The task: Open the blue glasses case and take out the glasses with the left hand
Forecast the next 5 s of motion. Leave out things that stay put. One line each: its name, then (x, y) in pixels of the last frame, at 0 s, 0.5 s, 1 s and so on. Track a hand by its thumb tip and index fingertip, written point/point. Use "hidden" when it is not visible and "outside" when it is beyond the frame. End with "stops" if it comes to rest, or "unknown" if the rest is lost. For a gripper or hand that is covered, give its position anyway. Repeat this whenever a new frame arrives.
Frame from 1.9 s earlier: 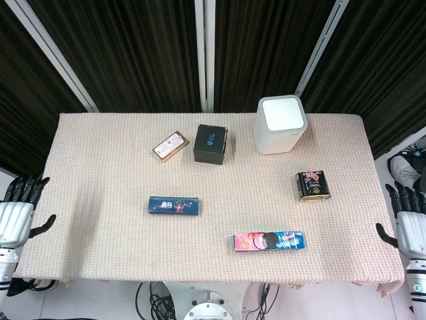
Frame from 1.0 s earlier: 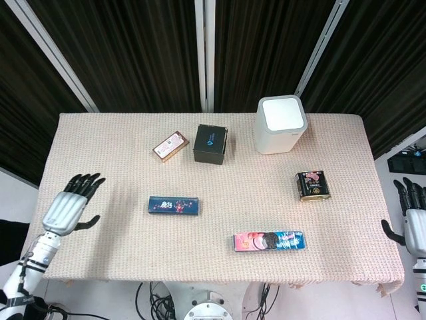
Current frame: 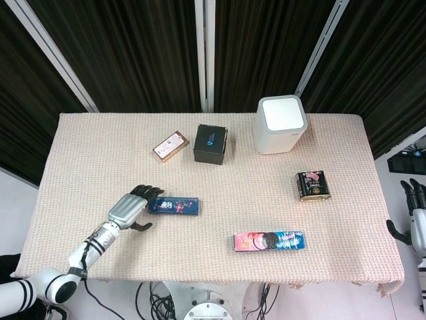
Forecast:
left robot hand: (152, 224)/(164, 191) (150, 224)/(161, 191) (151, 223)/(163, 190) (158, 220)/(170, 188) (159, 217)/(170, 186) (159, 216)/(170, 186) (159, 216)/(170, 186) (160, 215)/(170, 185) (161, 215)/(169, 185) (163, 213)/(169, 185) (158, 208)/(163, 181)
right robot hand: (387, 220)/(401, 181) (386, 220)/(399, 181) (384, 220)/(396, 181) (384, 221)/(395, 181) (385, 221)/(397, 182) (385, 221)/(396, 183) (384, 221)/(396, 183) (383, 222)/(395, 183) stops

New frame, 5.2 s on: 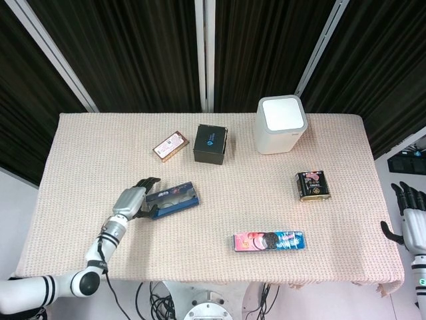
blue glasses case: (173, 201) (172, 198) (171, 194) (171, 194) (170, 197) (168, 205) (168, 209) (168, 209) (168, 209) (158, 210) (151, 210)
thin-framed eyeglasses: (176, 205) (176, 205) (176, 205) (176, 205) (176, 206) (177, 210) (176, 213) (176, 213) (176, 213) (168, 209) (158, 202)
left robot hand: (156, 206)/(160, 179) (156, 207)/(163, 183) (157, 215)/(169, 193) (156, 219)/(167, 198) (156, 232)/(160, 212) (164, 238)/(169, 217) (178, 232)/(185, 212) (189, 222)/(197, 207) (188, 212)/(196, 203) (172, 200)/(180, 189) (153, 191)/(158, 181)

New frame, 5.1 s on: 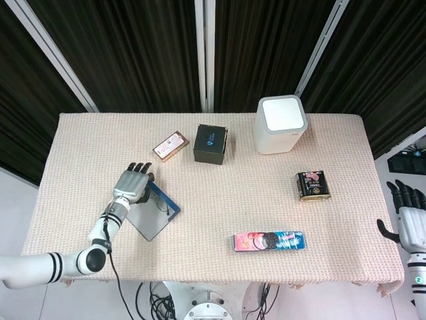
blue glasses case: (150, 210) (150, 218) (153, 223) (153, 224) (153, 224) (153, 224) (153, 224) (153, 224) (153, 223) (155, 216) (157, 211)
thin-framed eyeglasses: (156, 200) (150, 205) (148, 211) (148, 212) (148, 212) (148, 212) (148, 212) (148, 212) (148, 211) (150, 205) (154, 207)
left robot hand: (148, 189)/(153, 180) (135, 198)/(138, 191) (134, 211)/(137, 197) (144, 210)/(149, 187) (150, 210)/(154, 191) (149, 210)/(153, 194) (150, 209)/(153, 196) (152, 207)/(154, 197) (152, 206)/(154, 199) (154, 201)/(155, 193) (157, 196)/(158, 189)
right robot hand: (378, 219)/(387, 182) (373, 219)/(381, 181) (371, 218)/(378, 180) (372, 217)/(379, 179) (376, 215)/(385, 177) stops

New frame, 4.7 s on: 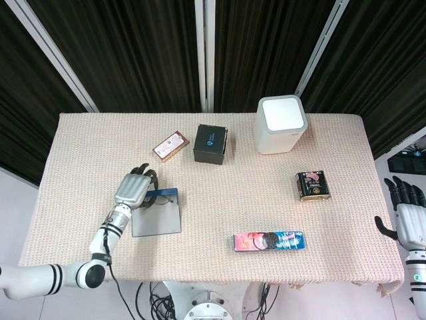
blue glasses case: (156, 213) (158, 209) (157, 206) stops
thin-framed eyeglasses: (152, 201) (156, 210) (155, 216) (155, 216) (155, 216) (155, 216) (155, 216) (156, 217) (157, 220) (157, 223) (153, 233)
left robot hand: (155, 197)/(156, 189) (158, 195)/(159, 188) (158, 192)/(159, 185) (157, 195)/(165, 166) (155, 205)/(161, 183) (153, 222)/(158, 205) (156, 221)/(159, 210) (157, 219)/(157, 214) (157, 221)/(158, 216) (157, 224)/(158, 219) (153, 234)/(154, 229)

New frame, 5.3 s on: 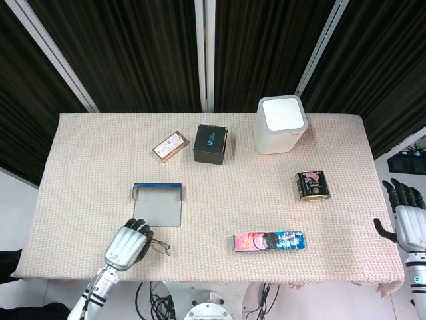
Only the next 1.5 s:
thin-framed eyeglasses: (150, 243) (153, 249) stops
left robot hand: (148, 243)/(150, 239) (150, 251)/(157, 236) (133, 236)/(142, 205) (106, 212)/(110, 181)

